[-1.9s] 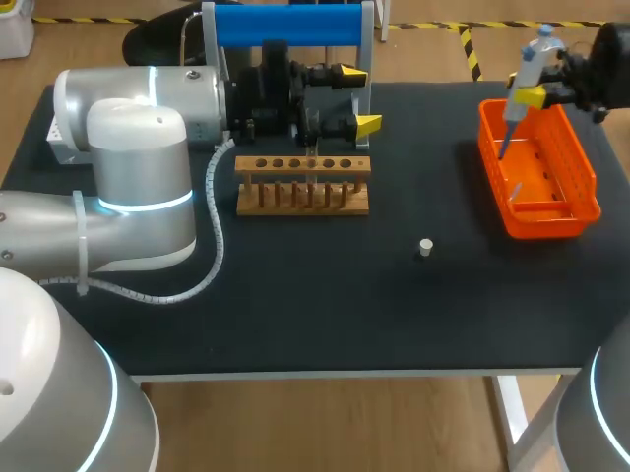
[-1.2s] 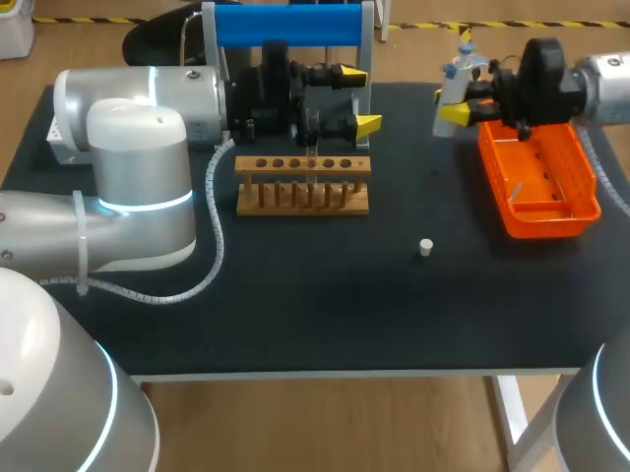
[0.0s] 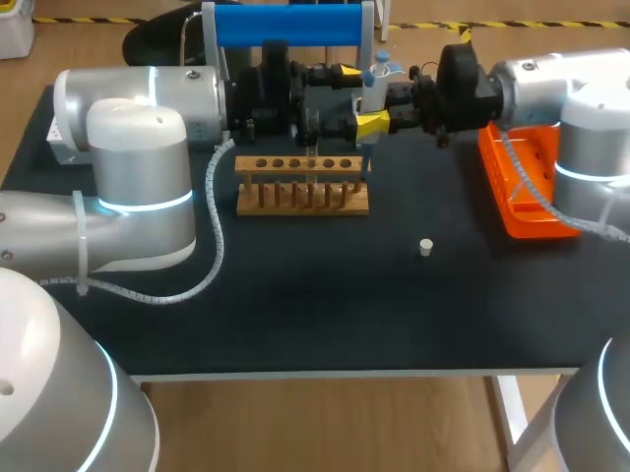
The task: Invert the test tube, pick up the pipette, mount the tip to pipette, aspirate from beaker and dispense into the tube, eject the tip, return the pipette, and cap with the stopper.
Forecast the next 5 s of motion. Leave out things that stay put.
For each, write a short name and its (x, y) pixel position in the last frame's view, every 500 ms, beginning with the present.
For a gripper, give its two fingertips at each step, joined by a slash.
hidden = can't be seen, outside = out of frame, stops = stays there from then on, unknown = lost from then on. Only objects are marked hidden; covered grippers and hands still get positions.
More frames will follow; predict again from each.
robot's left gripper: (368, 79)/(381, 116) (369, 82)/(380, 113) (371, 88)/(377, 105) stops
robot's right gripper: (357, 119)/(353, 108) (348, 118)/(345, 107) (343, 120)/(340, 109) (343, 122)/(340, 112) (344, 129)/(337, 106) (360, 141)/(346, 103) (398, 122)/(392, 86) (368, 82)/(372, 51) (342, 61)/(351, 32) (337, 56)/(348, 26) (334, 51)/(345, 21)

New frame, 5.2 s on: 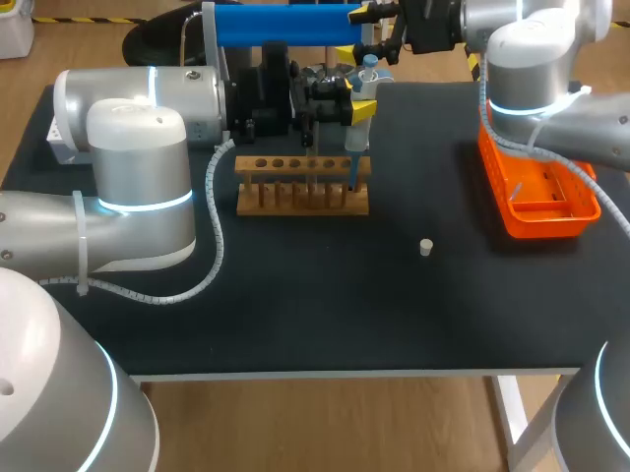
white and blue pipette: (361, 112) (308, 103) (252, 93) (211, 79) (206, 63) (217, 50) (228, 40) (233, 31) (233, 24) (234, 16) hidden
robot's left gripper: (373, 92)/(376, 102) (338, 78)/(343, 87) (253, 71)/(262, 79) (204, 57)/(215, 64) (199, 40)/(211, 44) (211, 22)/(223, 26) (224, 13)/(237, 15) stops

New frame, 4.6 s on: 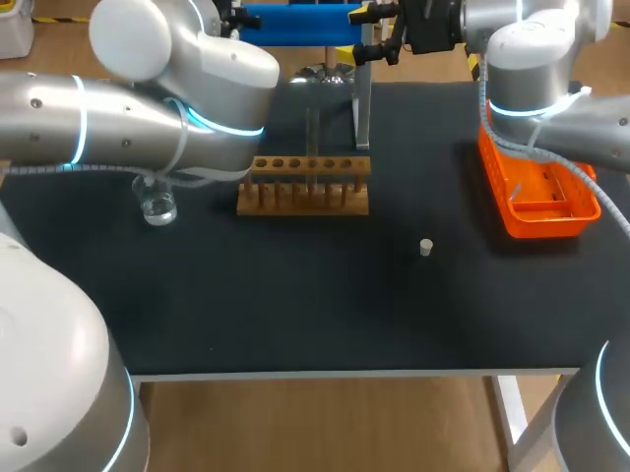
white and blue pipette: (234, 15) hidden hidden hidden hidden (237, 38) (238, 42) (239, 45) stops
robot's left gripper: (227, 10)/(240, 11) (226, 12)/(238, 14) (229, 14)/(241, 15) (231, 20)/(243, 21) (232, 24)/(244, 25) (227, 28)/(255, 30) (221, 22)/(266, 26) (244, 6)/(289, 16) (248, 17)/(286, 39) (281, 48)/(301, 81) (305, 72)/(314, 105)

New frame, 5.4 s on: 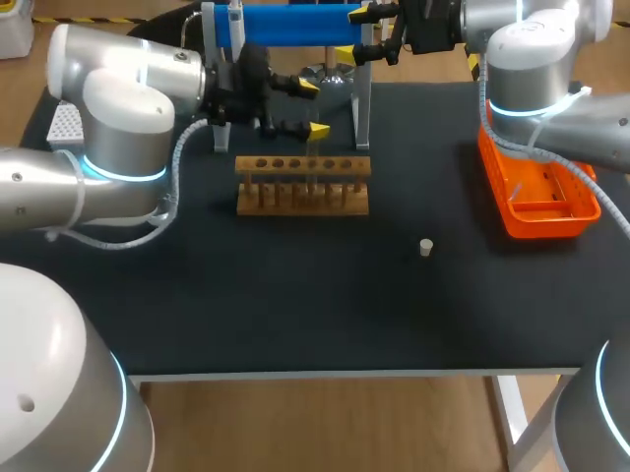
robot's left gripper: (320, 95)/(329, 128) (325, 114)/(333, 145) (332, 117)/(337, 149) stops
robot's right gripper: (334, 52)/(345, 21) (334, 52)/(345, 21) (334, 52)/(345, 21) (334, 52)/(345, 21) (334, 52)/(345, 21) (334, 52)/(345, 21) (362, 63)/(376, 30) (416, 117)/(433, 82) (449, 184)/(465, 149) (441, 236)/(457, 200) (427, 249)/(445, 216)

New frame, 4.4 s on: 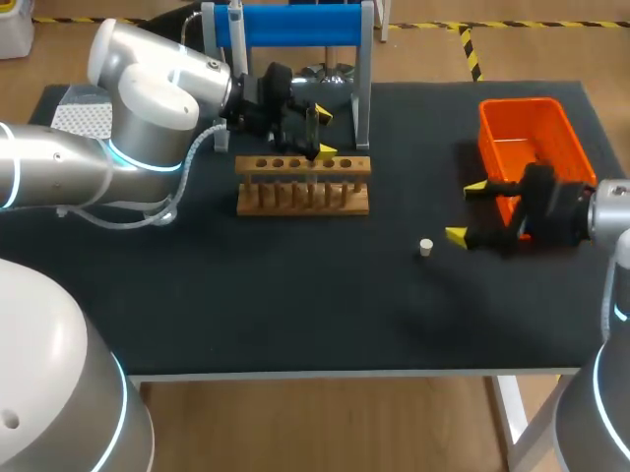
small white stopper: (425, 247) (425, 247) (425, 247) (425, 247) (425, 247) (425, 247) (425, 247) (425, 247) (425, 247) (424, 242) (420, 214)
robot's right gripper: (445, 230)/(461, 194) (429, 247)/(447, 214) (421, 255)/(440, 222) (415, 259)/(432, 232) (412, 256)/(427, 233) (413, 252)/(425, 237) (414, 252)/(424, 238) (415, 251)/(424, 239) (417, 249)/(423, 240) (417, 247)/(422, 242) (412, 217)/(416, 211)

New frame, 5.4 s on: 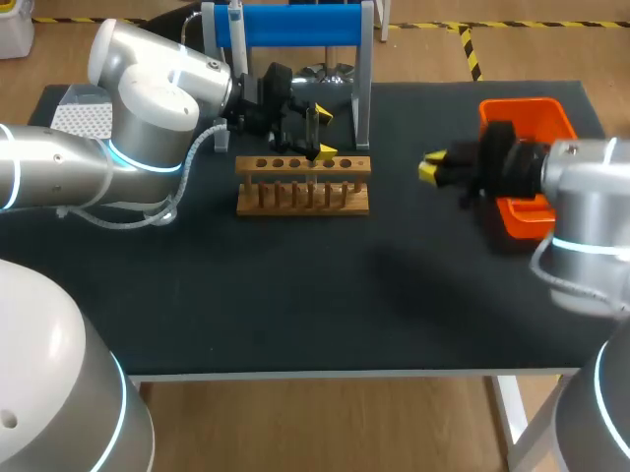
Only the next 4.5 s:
small white stopper: (424, 170) (414, 116) (389, 101) (361, 94) (338, 93) (324, 97) (318, 102) (313, 106) stops
robot's right gripper: (417, 170)/(421, 164) (407, 117)/(409, 109) (382, 99)/(383, 92) (354, 96)/(354, 90) (330, 93)/(329, 87) (315, 100)/(314, 94) (309, 106)/(308, 100) (307, 109)/(306, 103) stops

